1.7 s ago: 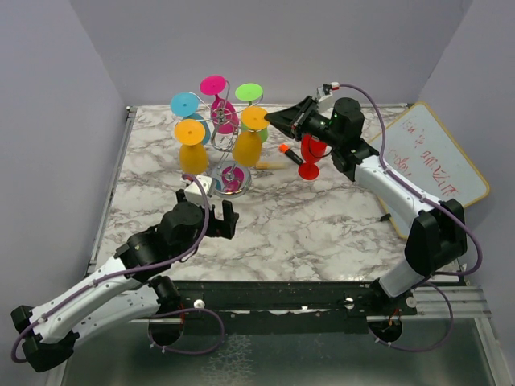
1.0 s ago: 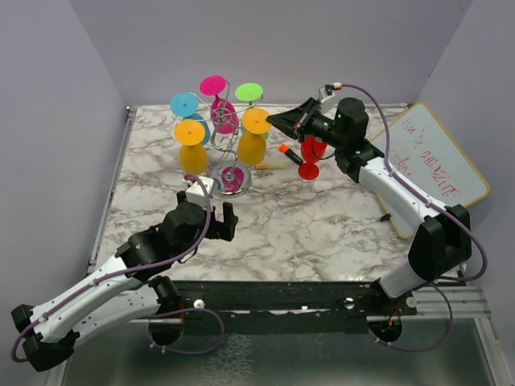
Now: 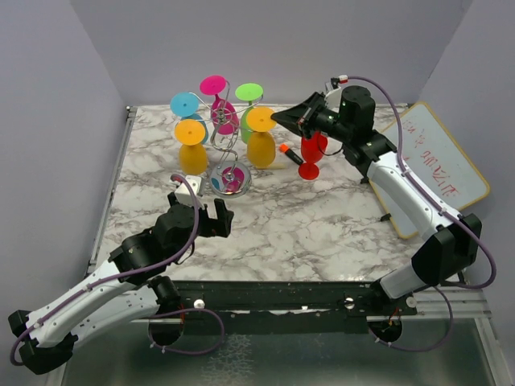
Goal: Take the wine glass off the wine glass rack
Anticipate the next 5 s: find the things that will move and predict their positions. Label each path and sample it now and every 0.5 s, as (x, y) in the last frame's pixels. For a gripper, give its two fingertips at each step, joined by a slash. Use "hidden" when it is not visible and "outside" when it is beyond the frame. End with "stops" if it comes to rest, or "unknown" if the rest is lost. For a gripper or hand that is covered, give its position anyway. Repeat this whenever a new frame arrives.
orange plastic wine glass: (261, 140) (258, 141) (254, 145) (250, 137) (248, 137) (247, 139) (252, 137) (256, 136) (264, 140) (283, 149) (290, 162)
robot's left gripper: (202, 207)/(232, 212) (202, 207)/(232, 210) (204, 206)/(233, 209) (203, 205)/(232, 208) (202, 205)/(231, 208) (202, 205)/(231, 208) (202, 205)/(231, 208) (202, 205)/(231, 208) (206, 205)/(235, 209) (217, 209)/(245, 216) (229, 215)/(252, 224)
robot's right gripper: (273, 117)/(273, 117) (268, 120)/(268, 120) (261, 123)/(261, 123) (260, 114)/(260, 114) (261, 118)/(261, 118) (263, 117)/(263, 117) (268, 113)/(268, 113) (274, 115)/(274, 115) (284, 119)/(284, 119) (301, 130)/(301, 130) (302, 143)/(302, 143)

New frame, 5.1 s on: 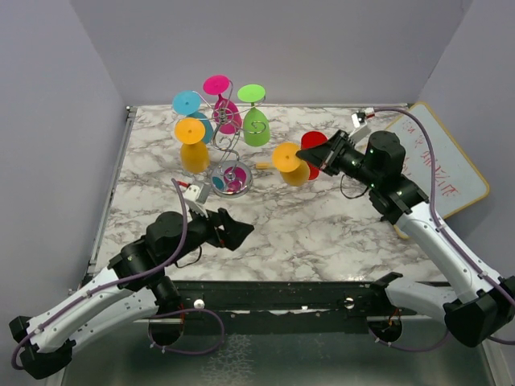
orange plastic wine glass: (291, 165) (292, 183) (293, 201) (290, 208) (287, 216) (284, 219) (281, 219) stops
robot's left gripper: (230, 217)/(253, 226) (230, 221)/(252, 226) (231, 215)/(250, 222) (245, 219)/(261, 227) (253, 217)/(267, 224) (264, 217)/(273, 223) (272, 218)/(275, 220) (276, 223)/(277, 223) (277, 224)/(277, 224) (276, 232)/(276, 232) (267, 235)/(267, 235)
robot's right gripper: (299, 153)/(299, 153) (300, 184)/(300, 184) (301, 195)/(301, 195) (299, 202)/(299, 202) (295, 209)/(295, 209) (293, 210)/(293, 210) (290, 211)/(290, 211) (289, 210)/(289, 210) (290, 214)/(290, 213) (291, 211)/(295, 206) (298, 186)/(315, 185)

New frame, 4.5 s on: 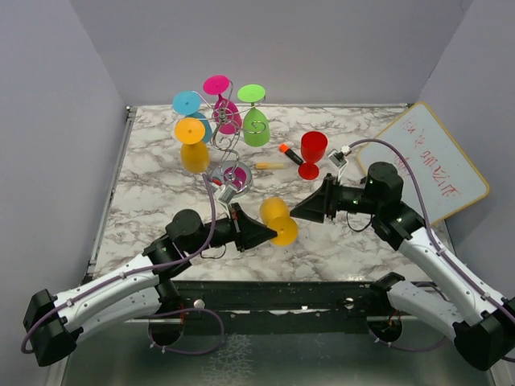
orange plastic wine glass: (278, 220) (277, 219) (276, 218) (275, 217) (282, 221) (288, 225) (293, 227) (292, 227) (307, 203) (339, 180) (345, 167)
robot's left gripper: (277, 232)/(277, 232) (267, 235)/(267, 235) (264, 242)/(264, 242) (264, 257)/(264, 257) (266, 266)/(266, 266) (267, 263)/(267, 263) (267, 262)/(267, 262) (269, 247)/(263, 272) (255, 228)/(260, 263) (245, 219)/(260, 246) (231, 211)/(253, 233)
robot's right gripper: (291, 212)/(295, 207) (298, 187)/(315, 185) (302, 185)/(323, 183) (301, 190)/(309, 185) (300, 195)/(299, 187) (302, 210)/(297, 206) (300, 211)/(300, 211) (299, 214)/(299, 214) (304, 192)/(304, 192) (342, 165)/(342, 165) (340, 154)/(340, 154)

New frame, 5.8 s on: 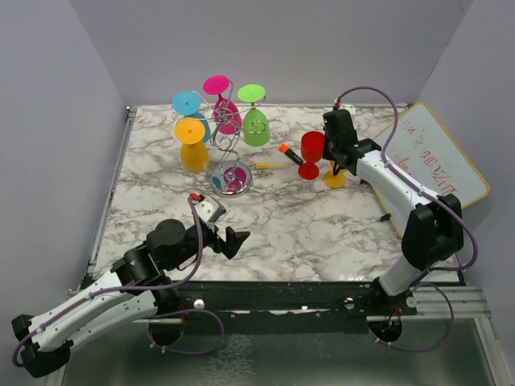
green plastic wine glass: (255, 118) (255, 118) (255, 118) (255, 118) (255, 118) (255, 118) (255, 118) (254, 117) (253, 114) (255, 108) (258, 104)
robot's right gripper: (332, 150)/(332, 150) (331, 148)/(334, 148) (332, 143)/(337, 143) (325, 125)/(336, 126) (290, 119)/(300, 120) (270, 93)/(278, 96) (260, 89)/(267, 93) (257, 88)/(262, 91) (257, 89)/(259, 91) (260, 86)/(260, 87) (266, 84)/(266, 84)

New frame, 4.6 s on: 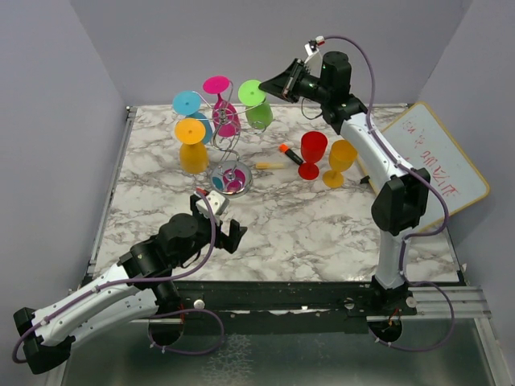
green plastic wine glass: (256, 105) (259, 103) (260, 106) (259, 109) (259, 111) (256, 111) (250, 108) (251, 108) (256, 104) (265, 98) (288, 101)
robot's right gripper: (261, 87)/(261, 87) (267, 82)/(267, 82) (268, 86)/(268, 86) (268, 87)/(268, 87) (266, 89)/(266, 90) (260, 89)/(260, 89) (253, 86)/(253, 86) (254, 87)/(254, 87) (261, 81)/(261, 81) (272, 76)/(272, 76) (296, 77)/(296, 77)

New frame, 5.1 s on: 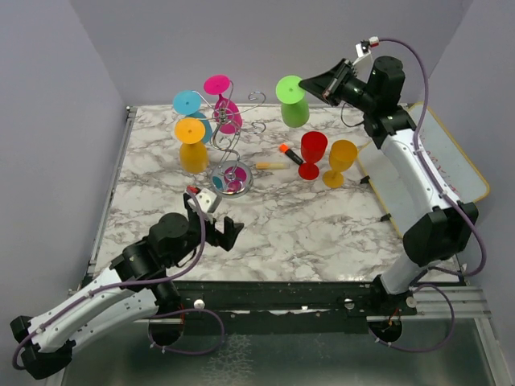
green plastic wine glass: (293, 102) (304, 121) (307, 166) (298, 208) (285, 224) (282, 225) (281, 224) (278, 223) (276, 221) (278, 225) (280, 228)
robot's left gripper: (217, 206)/(243, 223) (221, 208)/(246, 226) (233, 211)/(254, 229) (262, 214)/(273, 225) (274, 219)/(279, 223) (274, 226)/(276, 227) (274, 227)/(275, 227) (274, 227)/(275, 228) (276, 230)/(276, 230) (276, 243)/(276, 243) (273, 251)/(273, 251)
robot's right gripper: (300, 84)/(300, 84) (313, 109)/(313, 109) (314, 156)/(314, 156) (305, 197)/(305, 197) (289, 213)/(289, 213) (286, 212)/(286, 212) (286, 212)/(286, 212) (284, 212)/(284, 212) (285, 214)/(285, 213) (293, 193)/(301, 189) (302, 184)/(320, 181)

